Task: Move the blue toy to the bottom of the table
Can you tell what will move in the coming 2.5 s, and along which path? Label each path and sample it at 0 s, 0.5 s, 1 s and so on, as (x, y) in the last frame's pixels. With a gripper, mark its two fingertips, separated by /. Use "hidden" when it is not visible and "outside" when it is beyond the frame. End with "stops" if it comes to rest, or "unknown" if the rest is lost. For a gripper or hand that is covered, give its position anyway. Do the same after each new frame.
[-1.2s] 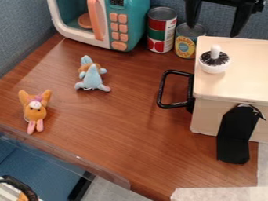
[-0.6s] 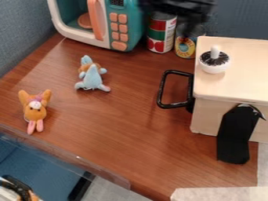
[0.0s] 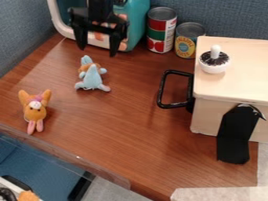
light blue plush elephant: (91, 76) (91, 76) (91, 76) (92, 78) (98, 77) (114, 93)
black robot gripper: (82, 49)/(112, 56) (77, 67)/(105, 72) (81, 69)/(104, 74) (85, 73)/(100, 76) (94, 72)/(103, 74) (110, 89)/(119, 90)

